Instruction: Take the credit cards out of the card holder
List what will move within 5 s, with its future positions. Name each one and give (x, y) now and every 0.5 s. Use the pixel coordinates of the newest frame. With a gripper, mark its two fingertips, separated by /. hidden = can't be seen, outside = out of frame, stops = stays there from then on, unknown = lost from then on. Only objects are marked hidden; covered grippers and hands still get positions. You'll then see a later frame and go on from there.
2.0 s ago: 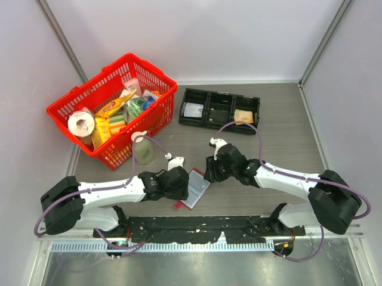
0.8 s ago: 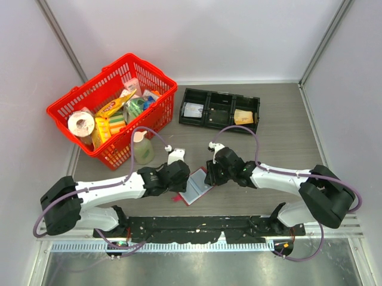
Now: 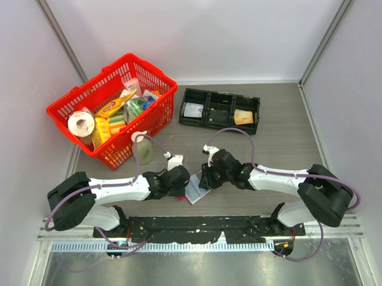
black credit card: hidden hidden (205, 181) (204, 181) (203, 182) (202, 182) (202, 182) (201, 183) (198, 184) (193, 185) (189, 180)
robot's left gripper: (181, 190)/(184, 190) (175, 185)/(182, 185) (183, 180)/(192, 178) (193, 184)/(200, 181) (197, 187)/(203, 183) (199, 187)/(201, 185) (202, 186)/(203, 184) (201, 186)/(201, 186) (198, 187)/(198, 187) (192, 189)/(192, 189) (187, 185)/(187, 185)
robot's right gripper: (199, 186)/(202, 185) (189, 193)/(194, 190) (211, 177)/(214, 176) (211, 180)/(213, 179) (210, 183)/(211, 183) (209, 183)/(210, 183) (209, 183)/(210, 183) (209, 183)/(209, 182) (209, 181)/(209, 181) (212, 180)/(212, 180) (211, 166)/(216, 164)

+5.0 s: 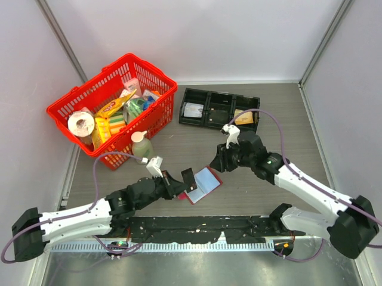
black credit card: (189, 180) (197, 181) (203, 182) (206, 163) (222, 132) (223, 106) (218, 114) stops
robot's left gripper: (187, 185)/(187, 185) (193, 186)/(193, 186) (196, 190)/(196, 190) (196, 183)/(197, 185) (148, 136)/(170, 146) (121, 135)/(146, 136) (118, 133)/(143, 133) (131, 133)/(155, 136) (153, 162)/(173, 162) (170, 193)/(184, 192) (179, 197)/(183, 197)
robot's right gripper: (210, 166)/(215, 163) (210, 174)/(214, 161) (211, 184)/(210, 171) (209, 181)/(209, 181) (224, 134)/(224, 134) (222, 106)/(222, 106) (215, 110)/(221, 112) (216, 109)/(232, 111) (203, 167)/(218, 159) (195, 191)/(207, 180) (194, 199)/(204, 188)

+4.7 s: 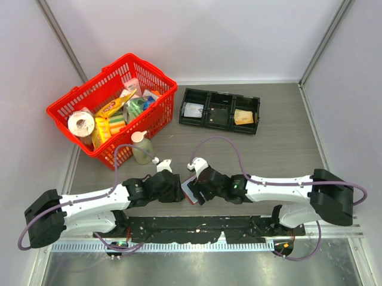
red card holder: (201, 185) (201, 185) (201, 185) (200, 185) (200, 186) (199, 186) (197, 184) (196, 185) (196, 185) (192, 186) (190, 186)
robot's left gripper: (175, 196)/(184, 196) (181, 198)/(182, 198) (180, 198)/(181, 198) (180, 199)/(181, 198) (179, 199)/(180, 199) (179, 199)/(179, 199) (179, 199)/(179, 199) (178, 200)/(179, 199) (177, 200)/(178, 200) (175, 200)/(176, 200) (159, 188)/(171, 187)
robot's right gripper: (195, 195)/(206, 185) (192, 200)/(202, 188) (193, 197)/(201, 189) (204, 187)/(210, 182) (195, 188)/(209, 178) (188, 201)/(201, 187) (193, 196)/(204, 184) (195, 187)/(208, 177) (204, 181)/(217, 173) (191, 190)/(202, 180) (197, 180)/(203, 176)

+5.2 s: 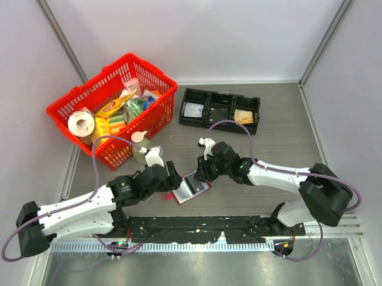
black credit card: (195, 183) (195, 183) (194, 184) (195, 184) (195, 184) (195, 183) (192, 184) (186, 184) (181, 183) (191, 184) (201, 181)
robot's left gripper: (169, 180)/(182, 179) (180, 185)/(190, 182) (179, 188)/(187, 185) (186, 185)/(192, 182) (189, 187)/(193, 184) (192, 186)/(193, 185) (191, 186)/(191, 186) (183, 188)/(183, 188) (179, 184)/(179, 184) (192, 182)/(192, 182) (197, 186)/(197, 186)
robot's right gripper: (195, 177)/(197, 176) (198, 181)/(199, 180) (198, 181)/(200, 181) (199, 181)/(200, 180) (199, 181)/(200, 181) (200, 181)/(201, 180) (201, 180)/(202, 180) (202, 180)/(203, 180) (202, 172)/(212, 167) (207, 179)/(210, 164) (207, 180)/(207, 180)

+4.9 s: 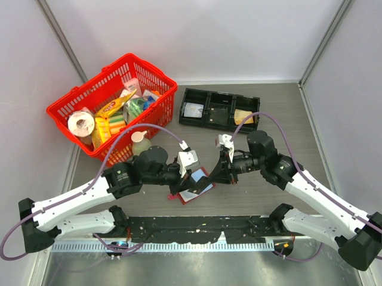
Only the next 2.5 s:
black credit card: (200, 185) (214, 149) (228, 112) (222, 112) stops
robot's left gripper: (197, 186)/(197, 186) (176, 152)/(187, 163) (131, 124)/(156, 127) (110, 126)/(135, 124) (103, 128)/(126, 123) (89, 133)/(111, 125)
robot's right gripper: (207, 180)/(207, 179) (208, 158)/(208, 158) (231, 112)/(231, 112) (220, 106)/(220, 106) (217, 106)/(231, 111) (266, 94)/(288, 102)

